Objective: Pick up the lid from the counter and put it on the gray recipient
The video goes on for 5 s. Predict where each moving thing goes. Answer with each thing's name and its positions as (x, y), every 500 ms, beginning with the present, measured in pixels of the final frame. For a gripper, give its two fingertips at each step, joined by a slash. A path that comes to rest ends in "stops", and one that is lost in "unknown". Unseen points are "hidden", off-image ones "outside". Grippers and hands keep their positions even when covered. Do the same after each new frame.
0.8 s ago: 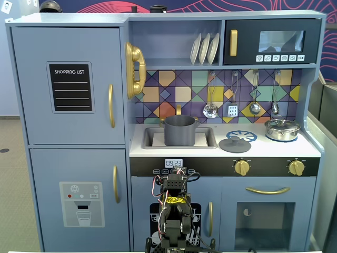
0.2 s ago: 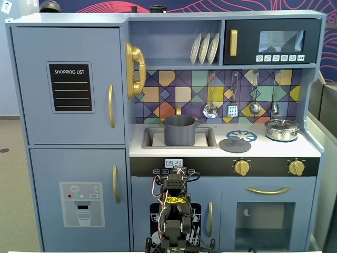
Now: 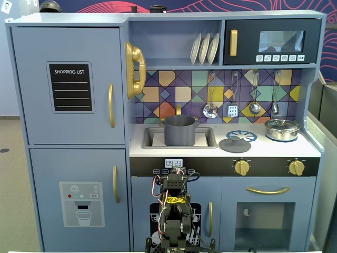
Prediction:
gray pot lid: (235, 145) (235, 145) (235, 145) (235, 145) (235, 145) (235, 145) (235, 145) (235, 145) (232, 141) (217, 123) (195, 115)
black robot gripper: (180, 193)/(177, 193) (191, 168)/(186, 168) (220, 146)/(215, 145) (234, 140)/(226, 140) (240, 140)/(230, 140) (244, 141)/(232, 141) (245, 142)/(233, 141) (242, 142)/(233, 141) (235, 137)/(230, 137) (220, 119)/(215, 118) (198, 110)/(192, 110)

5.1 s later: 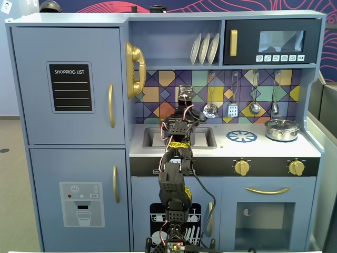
gray pot lid: (189, 115) (182, 116) (182, 118) stops
black robot gripper: (192, 110)/(186, 110) (185, 111)/(179, 111) (184, 113)/(179, 113) (185, 115)/(178, 115) (187, 116)/(176, 115) (186, 116)/(176, 116) (184, 137)/(176, 137) (182, 172)/(178, 172) (180, 192)/(177, 192) stops

